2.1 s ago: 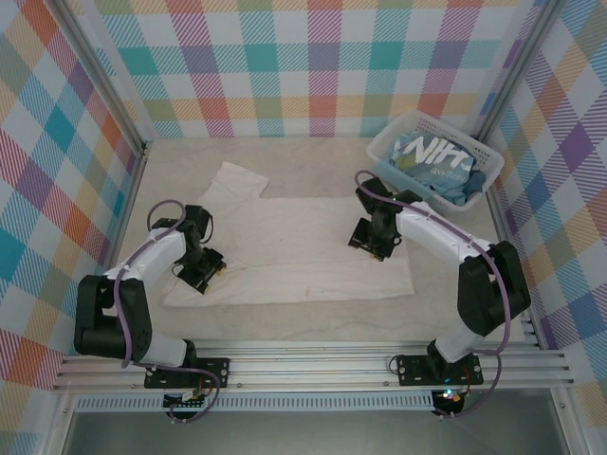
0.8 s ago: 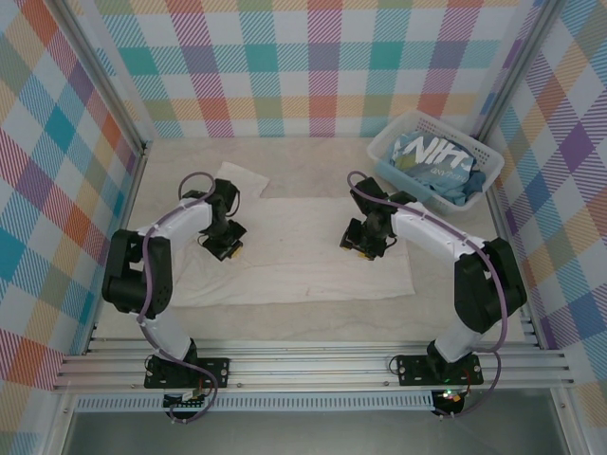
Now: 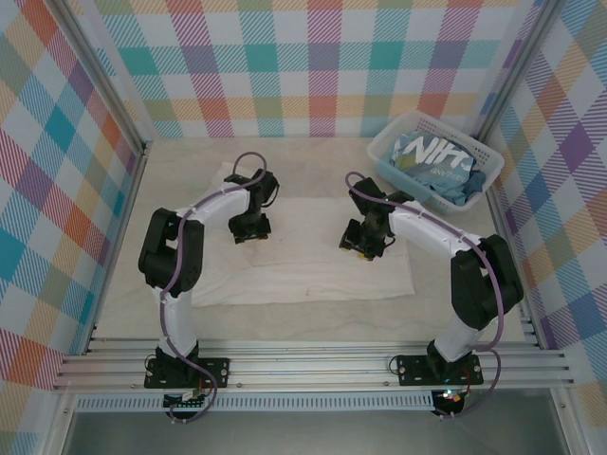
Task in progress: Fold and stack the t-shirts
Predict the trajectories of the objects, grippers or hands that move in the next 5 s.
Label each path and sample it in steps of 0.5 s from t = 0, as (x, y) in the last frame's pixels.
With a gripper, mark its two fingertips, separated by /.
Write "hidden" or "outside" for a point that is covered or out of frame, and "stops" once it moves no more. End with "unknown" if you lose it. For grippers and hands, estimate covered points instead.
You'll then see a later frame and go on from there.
white t-shirt: (285, 246) (282, 251) (279, 255) (276, 258) stops
robot's left gripper: (243, 241)/(256, 239) (202, 264)/(208, 260) (190, 287)/(193, 283) (178, 302)/(183, 297) (164, 254)/(175, 241) (194, 204)/(205, 188) (198, 207)/(209, 192) (199, 209)/(211, 194) (200, 212)/(212, 198) (201, 202)/(213, 188) (202, 189)/(213, 175)
robot's right gripper: (346, 249)/(358, 255) (366, 260)/(375, 266) (382, 278)/(390, 284) (377, 294)/(386, 300) (373, 244)/(388, 252) (382, 205)/(392, 211) (402, 189)/(411, 196) (399, 185)/(410, 194) (399, 184)/(410, 193) (376, 190)/(387, 198) (385, 204)/(395, 212)

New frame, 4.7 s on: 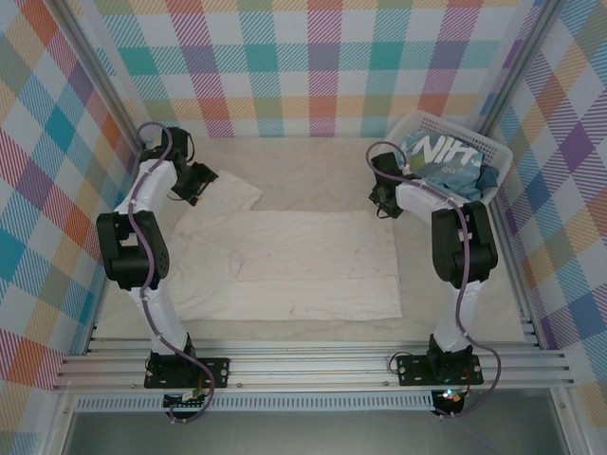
white t-shirt: (272, 261) (272, 261) (272, 261) (272, 261) (272, 261) (272, 261) (272, 263) (273, 271) (274, 279) stops
robot's left gripper: (202, 197)/(213, 183) (203, 185)/(214, 172) (205, 180)/(215, 168) (208, 169)/(220, 159) (213, 174)/(224, 167) (217, 174)/(217, 174) (200, 187)/(200, 187) (176, 236)/(176, 236) (161, 273)/(161, 273) (151, 283)/(151, 283) (157, 297)/(157, 297)
robot's right gripper: (382, 197)/(393, 206) (385, 205)/(393, 211) (391, 210)/(391, 211) (379, 208)/(379, 209) (379, 211)/(379, 211) (380, 211)/(380, 211) (377, 205)/(377, 205) (386, 221)/(386, 221) (392, 246)/(392, 246) (397, 256)/(397, 256) (398, 261)/(398, 261)

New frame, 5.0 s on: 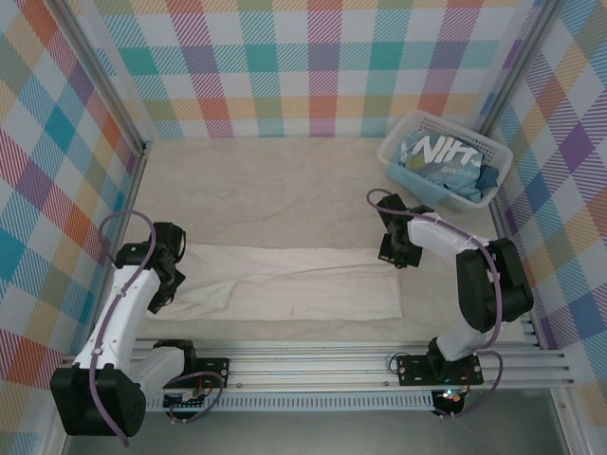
white t-shirt: (274, 282) (274, 284) (275, 285) (276, 284) (277, 282) (283, 267) (287, 254) stops
robot's left gripper: (157, 297)/(157, 297) (159, 305)/(159, 305) (160, 314)/(160, 314) (159, 302)/(169, 287) (195, 265)/(201, 260) (220, 248)/(226, 242) (199, 239)/(209, 230) (193, 245)/(202, 240) (195, 246)/(195, 246) (194, 251)/(194, 251) (190, 263)/(194, 260)
robot's right gripper: (398, 262)/(399, 262) (400, 264)/(400, 264) (401, 267)/(401, 267) (402, 260)/(414, 264) (371, 263)/(376, 265) (378, 243)/(381, 245) (365, 236)/(372, 239) (337, 239)/(344, 243) stops

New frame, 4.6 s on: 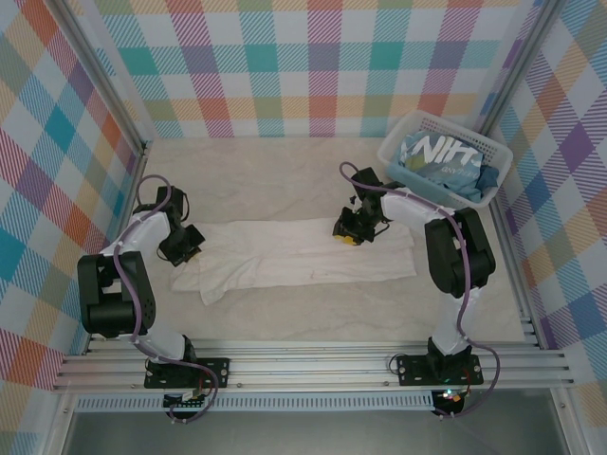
robot's left gripper: (194, 256)/(194, 256) (185, 264)/(193, 258) (197, 268)/(203, 264) (198, 262)/(204, 259) (199, 260)/(204, 258) (201, 256)/(201, 256) (201, 260)/(201, 260) (196, 249)/(196, 249) (195, 234)/(196, 234) (194, 232)/(194, 232) (180, 237)/(191, 231)

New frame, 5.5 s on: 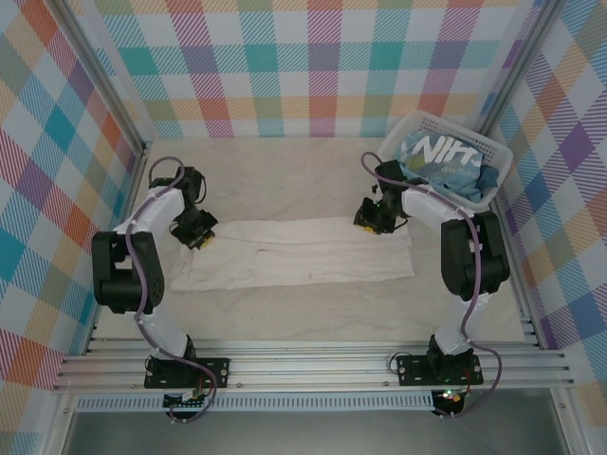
white t-shirt: (289, 252) (292, 244) (301, 237) (302, 239) (302, 239) (311, 243) (313, 239) stops
robot's left gripper: (204, 244)/(206, 243) (212, 229)/(213, 228) (255, 166)/(259, 161) (235, 173)/(238, 169) (232, 200)/(234, 197) (268, 182)/(270, 179) (271, 180)/(274, 174) (272, 222)/(277, 216) (287, 238)/(292, 234) (287, 234)/(292, 229) (264, 289)/(273, 285)
robot's right gripper: (357, 225)/(363, 228) (372, 240)/(379, 243) (341, 276)/(348, 280) (305, 215)/(313, 218) (286, 201)/(293, 203) (319, 208)/(325, 213) (327, 205)/(334, 210) (334, 213)/(342, 218) (327, 231)/(334, 236) (327, 224)/(334, 229) (343, 256)/(352, 261)

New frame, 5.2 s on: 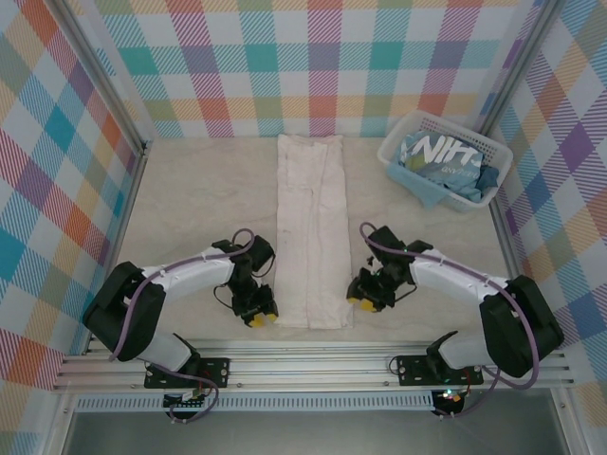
white t-shirt: (312, 234) (312, 234) (312, 234) (312, 236) (312, 235) (311, 220) (310, 205) (309, 198) stops
robot's left gripper: (262, 324)/(272, 320) (273, 327)/(278, 325) (276, 325)/(277, 325) (277, 325)/(277, 325) (274, 321)/(274, 321) (276, 264)/(276, 264) (279, 217)/(279, 217) (282, 200)/(283, 200) (262, 225)/(270, 219) (267, 256)/(274, 249) (272, 252)/(273, 251)
robot's right gripper: (350, 300)/(360, 305) (353, 321)/(364, 327) (345, 322)/(355, 328) (348, 323)/(348, 323) (348, 323)/(348, 323) (341, 268)/(341, 268) (338, 213)/(338, 213) (336, 203)/(338, 204) (342, 212)/(351, 218) (337, 245)/(345, 253) (337, 251)/(345, 260)

